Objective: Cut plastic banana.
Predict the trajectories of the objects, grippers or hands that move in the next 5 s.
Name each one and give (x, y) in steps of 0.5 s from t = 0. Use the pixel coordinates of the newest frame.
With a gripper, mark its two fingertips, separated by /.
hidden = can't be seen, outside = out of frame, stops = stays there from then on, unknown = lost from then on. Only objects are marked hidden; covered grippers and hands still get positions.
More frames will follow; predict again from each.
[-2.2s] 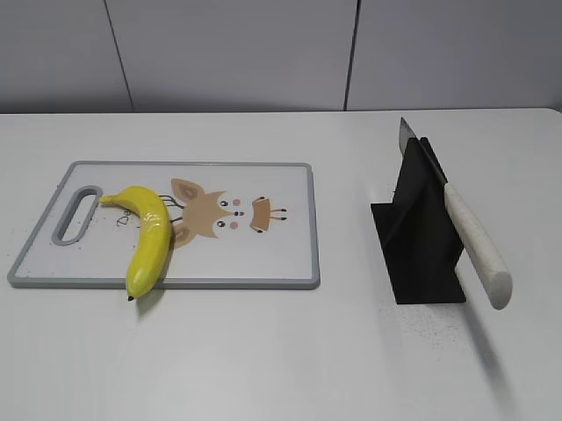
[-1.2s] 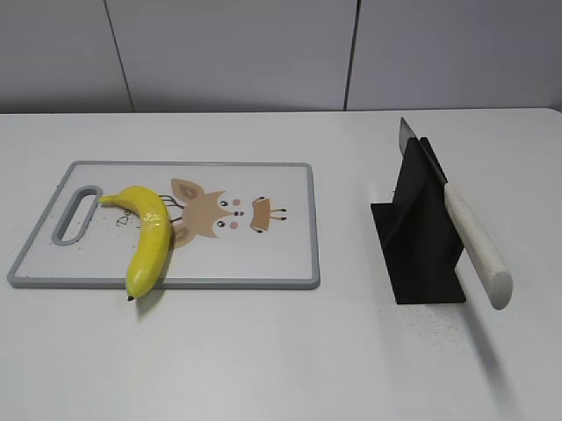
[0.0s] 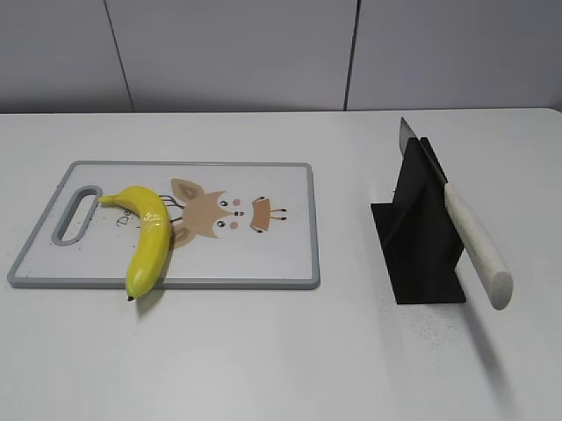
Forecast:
white-handled knife: (450, 203) (450, 203) (450, 203) (450, 203) (450, 203) (450, 203) (450, 203) (450, 203) (450, 203) (465, 191) (480, 178)
robot's right gripper: outside outside outside outside outside (495, 210)/(553, 207) (455, 240)/(505, 235) (449, 269)/(498, 266) (451, 267)/(484, 266) (460, 269)/(480, 269) (486, 240)/(508, 240)

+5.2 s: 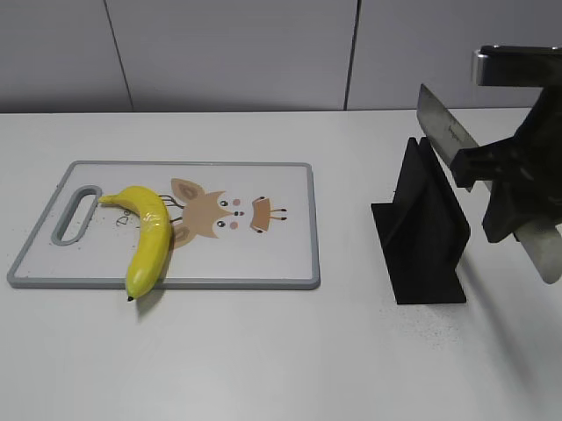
white-handled knife: (485, 174) (485, 116) (473, 50) (428, 36) (356, 68) (285, 98) (222, 121) (194, 134) (197, 145) (203, 167) (210, 194)
robot's left gripper: outside outside outside outside outside outside (58, 49)/(59, 101) (88, 104)/(84, 145) (100, 137)/(100, 139) (113, 158)/(113, 159) (136, 207)/(136, 209)
robot's right gripper: (496, 231)/(518, 231) (513, 181)/(534, 178) (505, 102)/(526, 98) (477, 103)/(493, 95) (424, 109)/(434, 99) (364, 137)/(367, 127) (295, 155)/(296, 143) (274, 154)/(275, 143) (274, 164)/(275, 153) (274, 174)/(274, 163) (279, 226)/(279, 217)

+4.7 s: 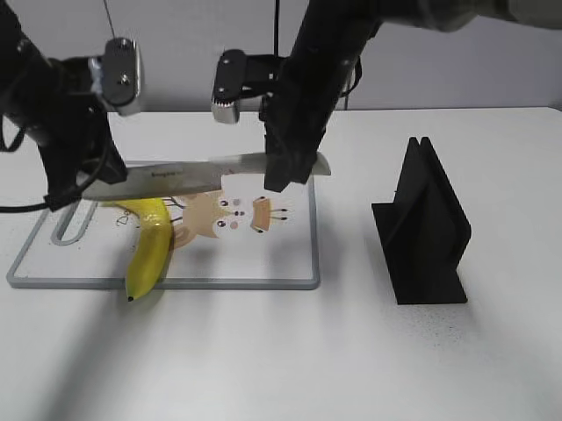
white-handled knife: (205, 175) (213, 205) (213, 206) (213, 206) (213, 206) (209, 202) (198, 182) (189, 142) (191, 136) (214, 117) (253, 58)
robot's left gripper: (120, 169)/(120, 170) (138, 207)/(138, 209) (139, 208)/(138, 211) (139, 210)/(139, 213) (139, 211)/(139, 214) (137, 209)/(137, 211) (114, 179)/(114, 181) (109, 121)/(113, 146) (77, 22)/(103, 90) outside/(38, 48) outside
robot's right gripper: (272, 181)/(273, 170) (279, 225)/(280, 216) (279, 225)/(279, 215) (279, 225)/(279, 215) (279, 225)/(279, 215) (277, 216)/(277, 207) (266, 180)/(266, 170) (258, 154)/(258, 143) (266, 152)/(267, 142) (285, 143)/(289, 133) (299, 93)/(310, 86)

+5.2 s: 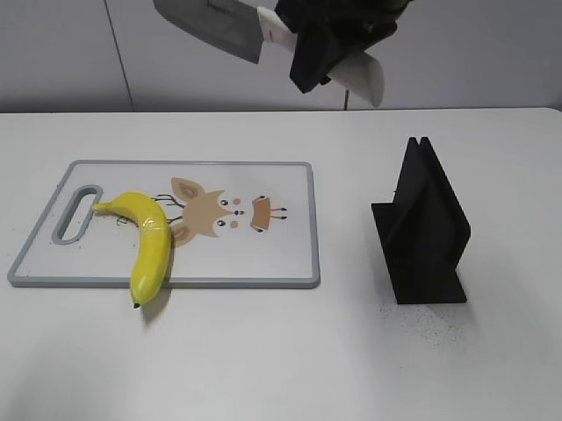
white-handled knife: (265, 39) (316, 50) (383, 111) (452, 150) (543, 148) (530, 158) (495, 171) (467, 182) (456, 190) (451, 194) (449, 196)
robot's right gripper: (302, 80)/(316, 75) (344, 90)/(361, 86) (413, 165)/(431, 159) (485, 223)/(505, 217) outside outside (503, 223)/(526, 222) (476, 226)/(498, 224) (461, 240)/(481, 237) (451, 242)/(476, 240) (424, 221)/(495, 214)

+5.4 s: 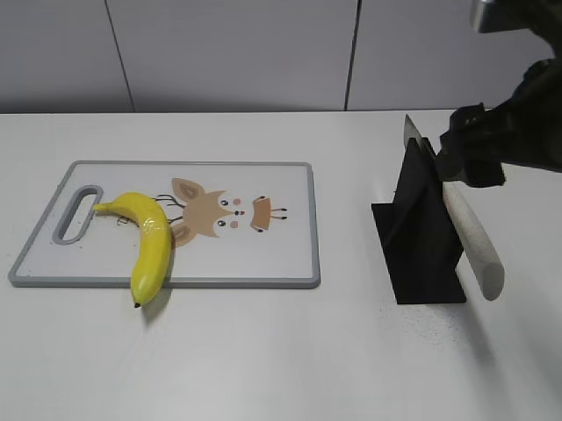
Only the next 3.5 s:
robot's right gripper: (448, 165)/(523, 151) (528, 265)/outside outside outside outside stops

